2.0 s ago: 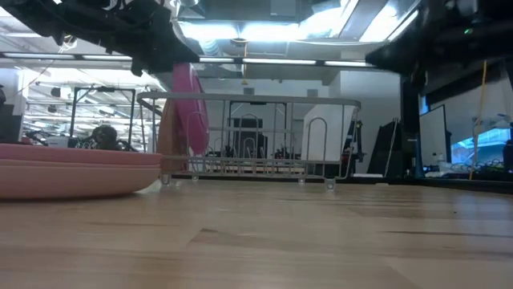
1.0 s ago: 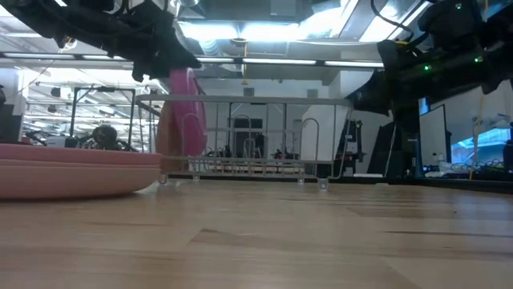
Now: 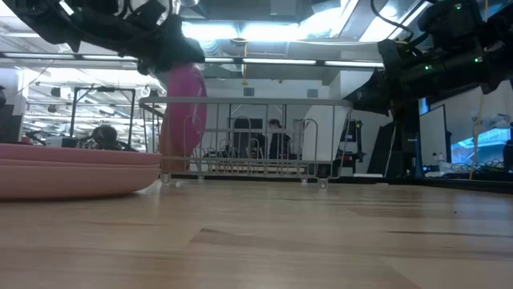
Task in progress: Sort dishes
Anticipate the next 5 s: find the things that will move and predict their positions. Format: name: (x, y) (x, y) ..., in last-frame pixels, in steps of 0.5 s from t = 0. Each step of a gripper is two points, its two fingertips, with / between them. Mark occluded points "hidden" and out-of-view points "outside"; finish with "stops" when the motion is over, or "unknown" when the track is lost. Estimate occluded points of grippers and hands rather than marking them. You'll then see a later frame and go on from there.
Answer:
magenta plate: (187, 110) (193, 96) (212, 92) (201, 85) (203, 94) (202, 103) (199, 109) (201, 111) (199, 111) (198, 111) (212, 122)
robot's left gripper: (196, 64)/(205, 58) (206, 54)/(211, 47) (227, 44)/(228, 42) (223, 47)/(223, 46) (223, 52)/(223, 51) (219, 63)/(219, 63) (210, 77)/(211, 76) (210, 82)/(215, 77) (204, 79)/(213, 72) (204, 79)/(212, 76) (203, 80)/(211, 80)

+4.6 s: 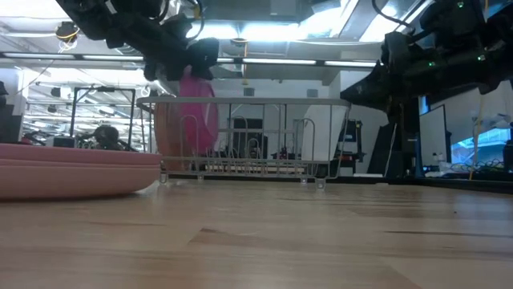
magenta plate: (198, 111) (216, 125) (236, 138) (248, 144) (248, 144) (248, 144) (248, 144) (247, 143) (242, 136) (230, 97) (228, 70)
robot's left gripper: (203, 79)/(212, 77) (203, 81)/(211, 81) (208, 79)/(208, 79) (225, 78)/(230, 76) (224, 93)/(228, 92) (239, 107)/(242, 107) (242, 101)/(243, 100) (231, 112)/(230, 111) (230, 128)/(229, 128) (244, 73)/(245, 73) (234, 17)/(234, 17)

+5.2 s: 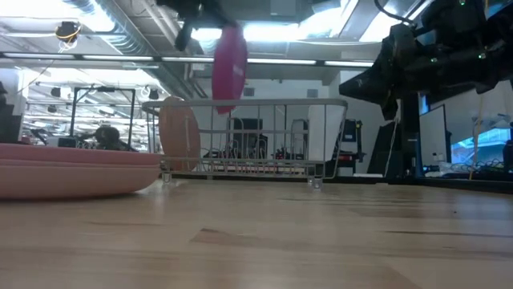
magenta plate: (229, 68) (213, 100) (209, 105) (204, 103) (198, 106) (194, 117) (190, 124) (190, 127) stops
robot's left gripper: (237, 29)/(237, 29) (207, 67)/(207, 67) (204, 64)/(204, 64) (201, 61)/(201, 61) (191, 65)/(191, 65) (189, 78)/(189, 78) (185, 92)/(188, 84) (186, 92)/(189, 82) (183, 100)/(186, 91) (181, 100)/(184, 91) (169, 104)/(173, 96)

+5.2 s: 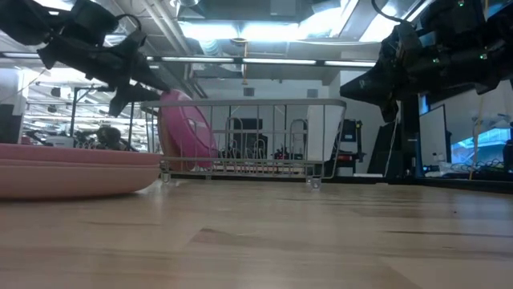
robot's left gripper: (167, 100)/(170, 91) (158, 82)/(160, 73) (135, 18)/(128, 2) (135, 25)/(128, 11) (193, 15)/(191, 9) outside (177, 10)/outside (49, 74)/outside outside outside outside
robot's right gripper: (341, 90)/(341, 94) (341, 93)/(341, 96) (342, 90)/(342, 93) (344, 47)/(342, 51) stops

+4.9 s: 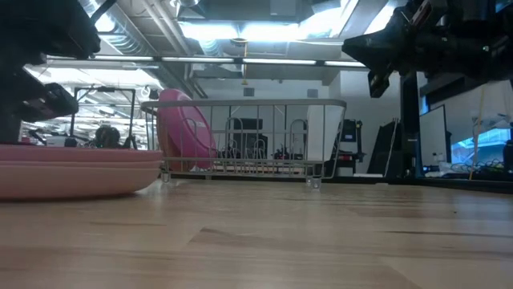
salmon pink plate: (60, 160) (60, 160) (60, 160) (60, 158) (70, 138) (105, 94) (163, 41) (216, 7) (236, 32) (235, 75) (229, 94)
pale pink plate: (61, 171) (61, 171) (61, 171) (61, 171) (66, 171) (76, 170) stops
pale pink plate: (61, 181) (61, 181) (61, 181) (61, 181) (66, 181) (76, 181) stops
robot's left gripper: outside outside outside outside outside (69, 47)/(69, 47) outside outside outside (236, 25)/(236, 25) (227, 48)/(227, 48)

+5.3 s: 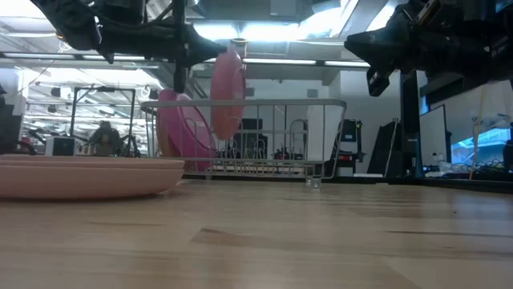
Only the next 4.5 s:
salmon pink plate: (228, 96) (227, 98) (228, 95) (228, 99) (229, 108) (228, 109) (225, 110) (226, 110) (226, 107) (222, 105)
wire dish rack: (244, 140) (244, 140) (244, 140) (244, 140) (244, 140) (239, 140) (234, 139) stops
robot's left gripper: (226, 51)/(226, 51) (226, 47)/(226, 47) (226, 48)/(226, 48) (226, 50)/(226, 50) (230, 62)/(230, 62) (227, 67)/(227, 67) (226, 69)/(227, 67) (226, 68)/(227, 67) (226, 71)/(226, 70) (226, 61)/(226, 60)
robot's right gripper: (348, 41)/(346, 46) (348, 41)/(346, 46) (348, 41)/(346, 46) (348, 41)/(346, 46) (348, 41)/(345, 46) (348, 41)/(345, 46) (347, 42)/(345, 47) (346, 48)/(344, 52) stops

